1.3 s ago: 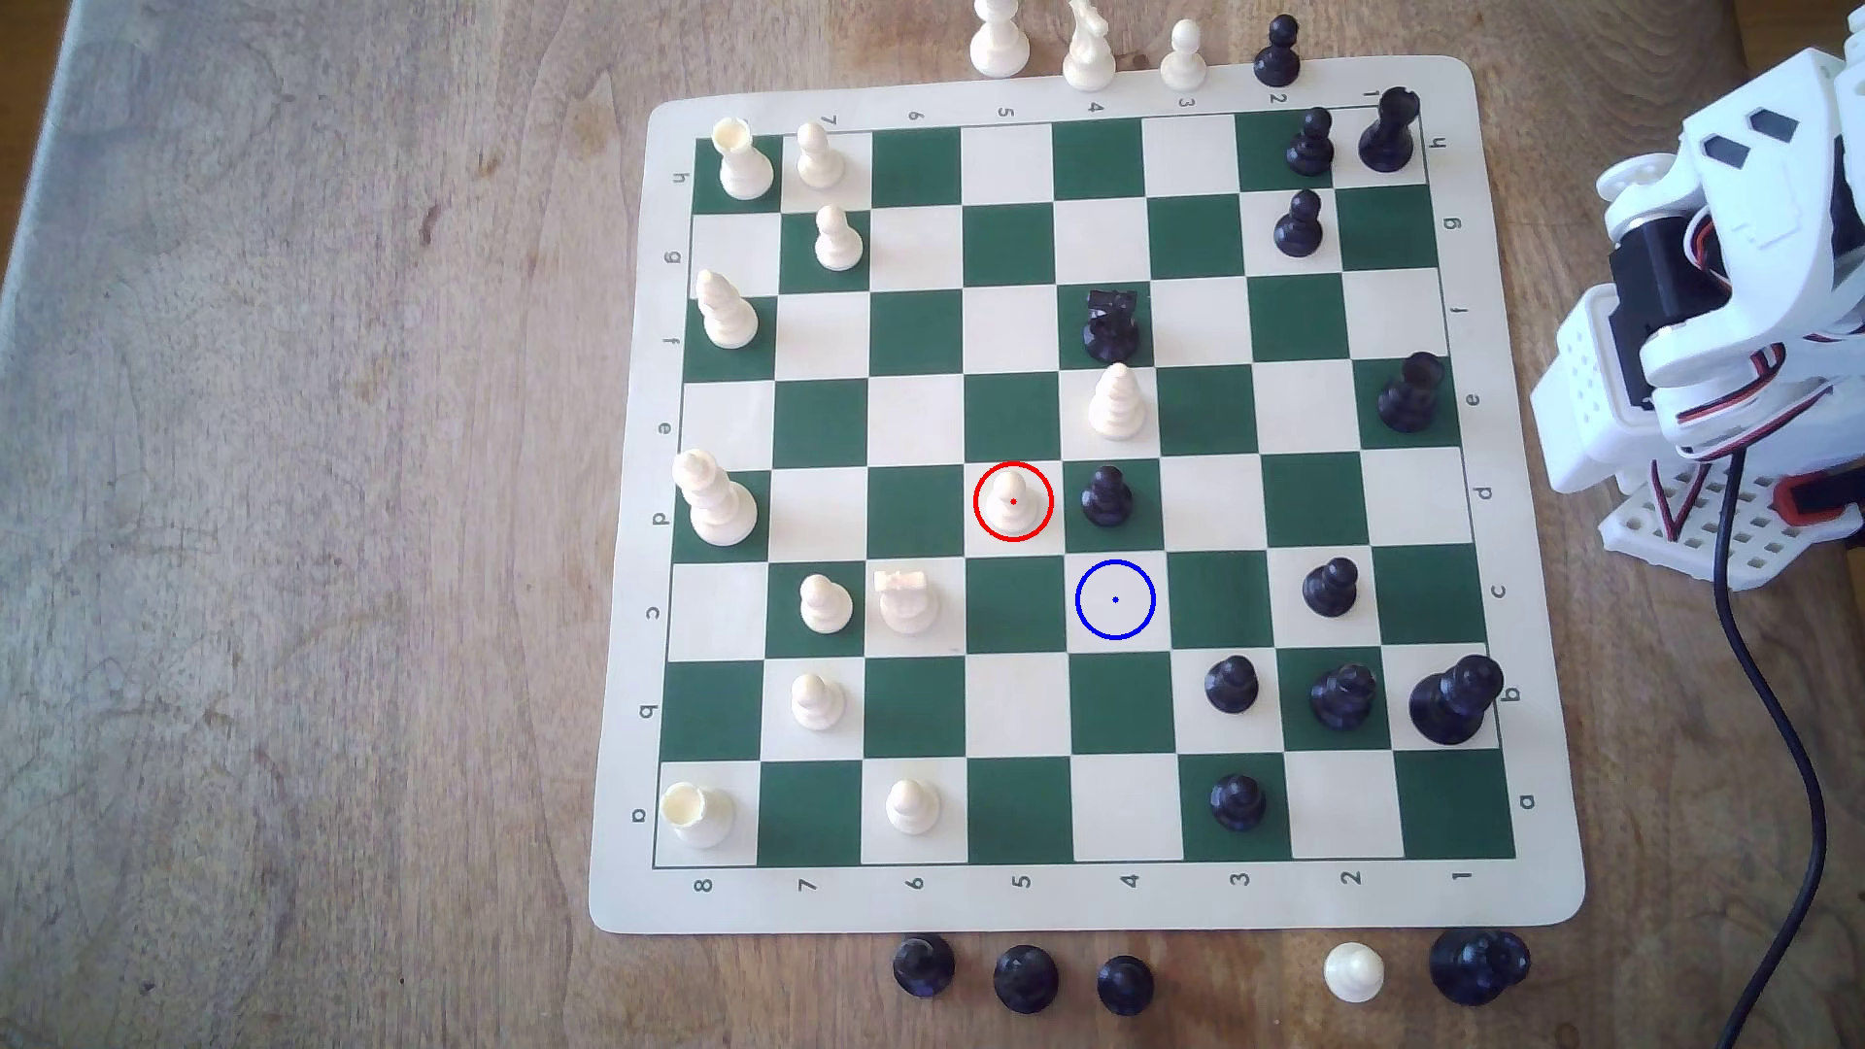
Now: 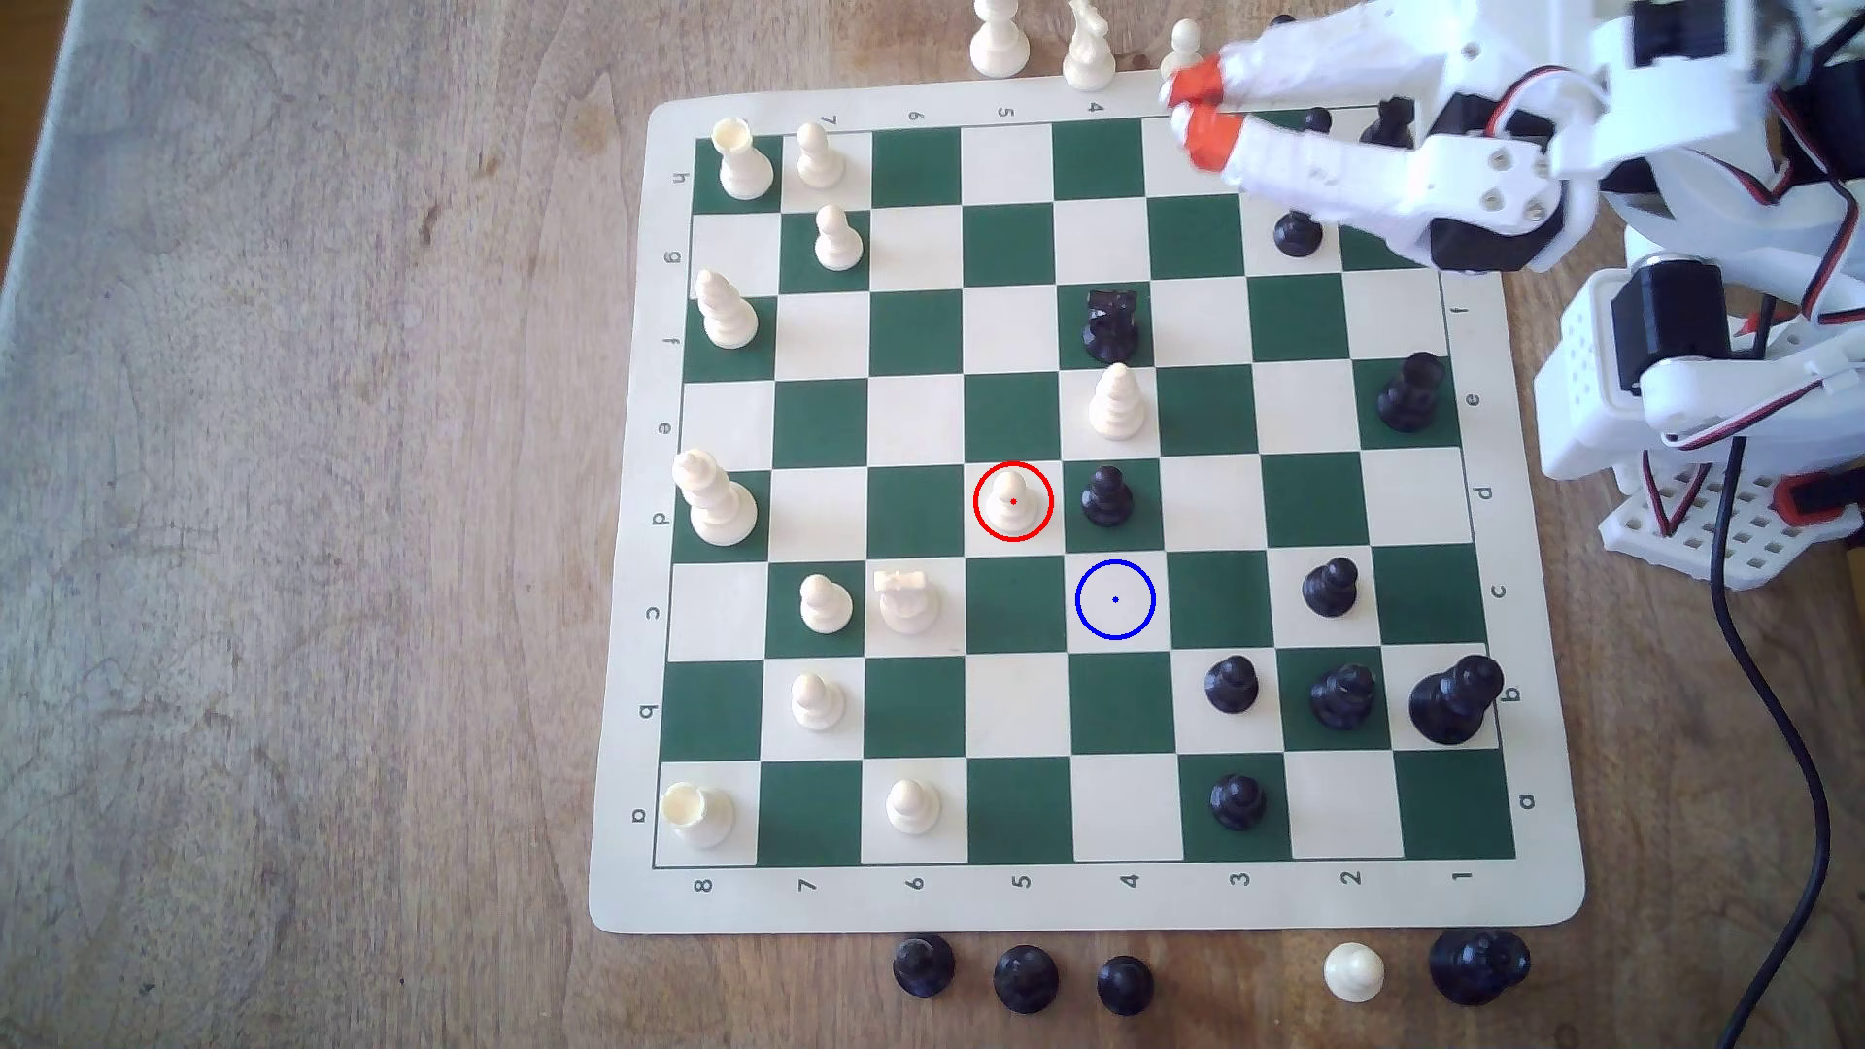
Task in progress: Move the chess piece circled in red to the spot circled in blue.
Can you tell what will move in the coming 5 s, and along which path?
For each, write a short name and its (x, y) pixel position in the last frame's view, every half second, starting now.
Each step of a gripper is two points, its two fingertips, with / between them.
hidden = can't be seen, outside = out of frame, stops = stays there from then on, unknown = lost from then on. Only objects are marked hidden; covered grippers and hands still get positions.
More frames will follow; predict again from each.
gripper: (1144, 173)/(1144, 171) (1086, 350)/(1074, 300) (1057, 437)/(1047, 388) (1018, 477)/(1011, 425) (999, 502)/(992, 453) (1001, 505)/(994, 457) (999, 517)/(992, 470) (1002, 530)/(994, 485) (998, 530)/(995, 513) (1008, 520)/(1005, 503) (1098, 637)/(1092, 619)

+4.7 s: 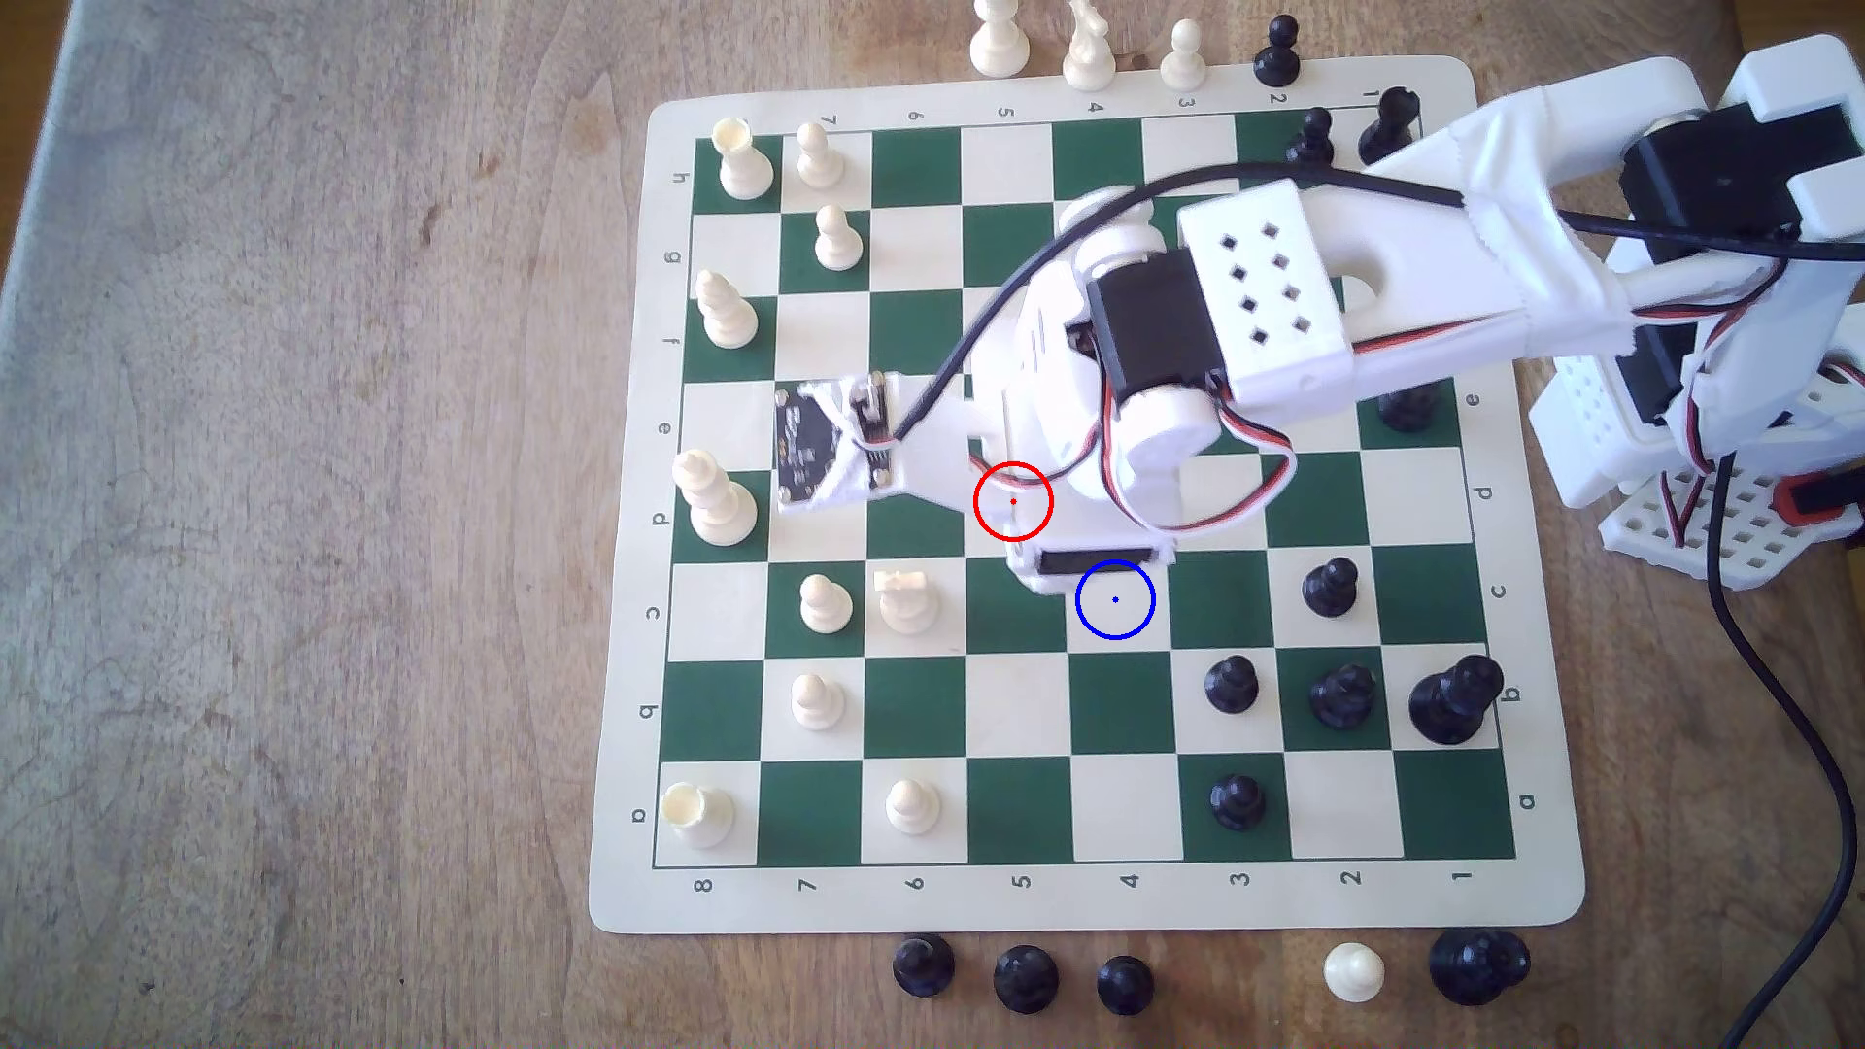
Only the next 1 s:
gripper: (1035, 588)/(1030, 570) (1101, 641)/(1094, 624) (1108, 630)/(1102, 614)

